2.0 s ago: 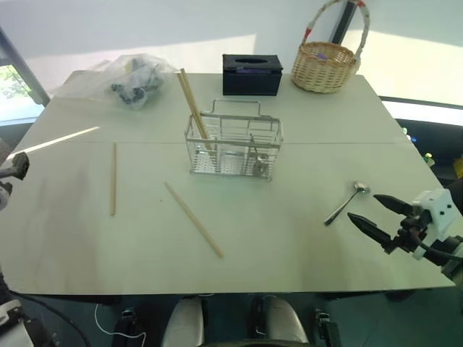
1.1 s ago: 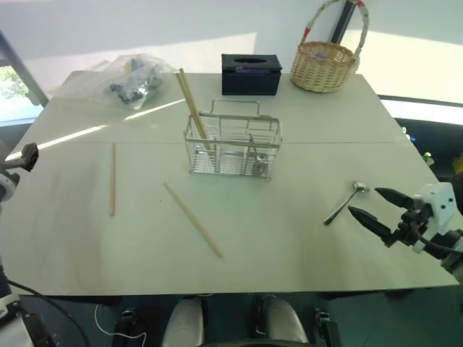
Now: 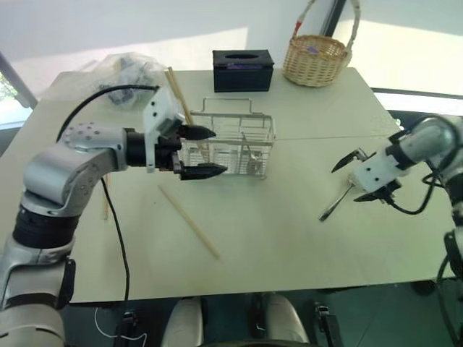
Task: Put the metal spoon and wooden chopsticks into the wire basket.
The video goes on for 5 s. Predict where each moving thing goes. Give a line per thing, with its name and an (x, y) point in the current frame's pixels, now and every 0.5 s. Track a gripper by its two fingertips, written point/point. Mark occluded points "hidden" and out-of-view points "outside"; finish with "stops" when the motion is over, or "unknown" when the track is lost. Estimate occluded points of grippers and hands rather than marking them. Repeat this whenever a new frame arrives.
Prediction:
metal spoon: (343, 197) (340, 197) (335, 195) (323, 166) (313, 80) (263, 80) (251, 150) stops
wooden chopstick: (106, 182) (103, 184) (102, 185) (102, 185) (109, 181) (110, 180) (108, 181) (109, 180) (109, 180) (109, 180) (114, 170)
left gripper: (216, 134)/(228, 168) (226, 147)/(233, 182) (226, 140)/(234, 175) (218, 131)/(229, 165) (203, 115)/(217, 146) (202, 110)/(218, 141) (184, 106)/(200, 133) (114, 106)/(123, 111) (100, 137)/(110, 138) (97, 155)/(114, 154) (110, 154)/(117, 153)
right gripper: (331, 172)/(354, 200) (328, 175)/(352, 200) (333, 180)/(344, 193) (324, 164)/(327, 168) (302, 100)/(302, 104) (258, 90)/(253, 98) (269, 106)/(250, 132) (283, 120)/(277, 162) (282, 140)/(280, 184) (284, 148)/(281, 192) (286, 153)/(283, 197)

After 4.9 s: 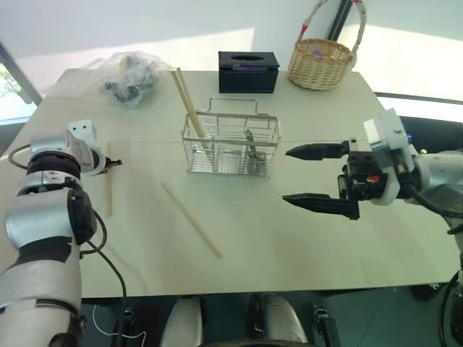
wooden chopstick: (109, 179) (135, 130) (160, 81) (200, 67) (206, 96) (208, 104) (209, 103) (207, 104) (208, 105) (214, 104) (214, 104)
wooden chopstick: (191, 220) (191, 220) (191, 220) (191, 220) (191, 220) (192, 220) (192, 220) (191, 219) (189, 221) (175, 221) (140, 167)
left gripper: (106, 166)/(112, 166) (128, 103)/(134, 104) (151, 41)/(156, 43) (199, 56)/(204, 57) (189, 46)/(212, 47) (147, 32)/(181, 25) (126, 134)/(158, 130) (146, 180)/(173, 173) (156, 193)/(172, 185) (149, 189)/(155, 186) (111, 165)/(116, 162)
right gripper: (285, 153)/(282, 197) (289, 153)/(285, 196) (292, 153)/(288, 194) (298, 147)/(291, 188) (301, 146)/(291, 185) (294, 146)/(286, 184) (283, 148)/(278, 185) (280, 151)/(273, 188) (282, 148)/(272, 184) stops

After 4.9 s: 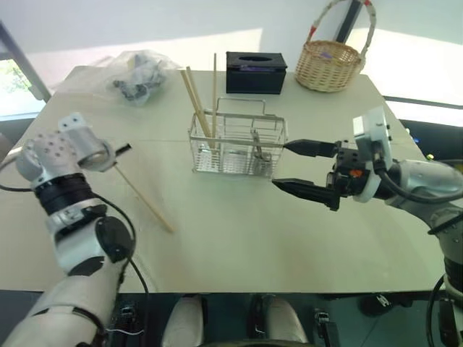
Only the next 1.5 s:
wooden chopstick: (140, 194) (137, 59) (169, 54) (209, 81)
left gripper: (111, 165)/(116, 162) outside outside (206, 18)/(212, 20)
right gripper: (282, 145)/(271, 181) (282, 147)/(272, 182) (287, 146)/(275, 180) (293, 145)/(279, 176)

